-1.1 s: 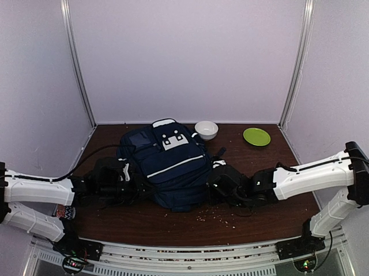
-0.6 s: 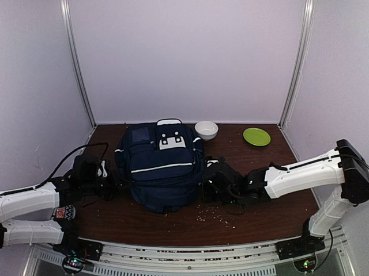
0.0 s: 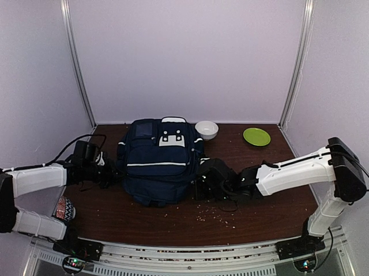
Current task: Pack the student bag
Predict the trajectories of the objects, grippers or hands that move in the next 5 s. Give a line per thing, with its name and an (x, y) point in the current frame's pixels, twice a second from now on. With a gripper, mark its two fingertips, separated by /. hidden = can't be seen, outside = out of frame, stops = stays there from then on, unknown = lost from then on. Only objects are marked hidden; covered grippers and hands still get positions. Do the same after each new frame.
robot's left gripper: (124, 175)/(124, 174) (118, 180)/(131, 168) (147, 184)/(163, 171) (159, 188)/(175, 174) (157, 182)/(172, 167) (159, 204)/(175, 188) (153, 204)/(168, 188) (154, 203)/(167, 191) (157, 196)/(157, 196) (134, 193)/(134, 193) (132, 194)/(132, 194)

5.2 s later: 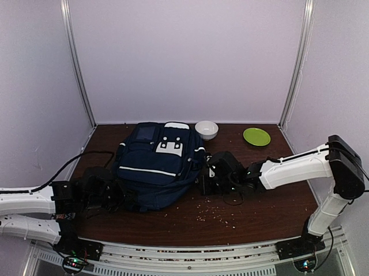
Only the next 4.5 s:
navy blue backpack: (159, 165) (159, 166) (164, 162) stops
robot's left gripper: (134, 194)/(134, 194) (136, 196)/(137, 196) (159, 188)/(164, 188) (142, 171)/(162, 173) (108, 156)/(130, 157) (93, 128)/(112, 125) (88, 127)/(107, 130) (87, 128)/(107, 131) (85, 129)/(104, 130) (90, 131)/(109, 132)
robot's right gripper: (200, 185)/(200, 185) (216, 164)/(227, 166) (238, 175)/(248, 176) (243, 164)/(260, 168) (239, 166)/(258, 170) (208, 162)/(227, 167) (196, 164)/(205, 169) (193, 168)/(199, 171) (231, 127)/(254, 132) (277, 138)/(299, 146)

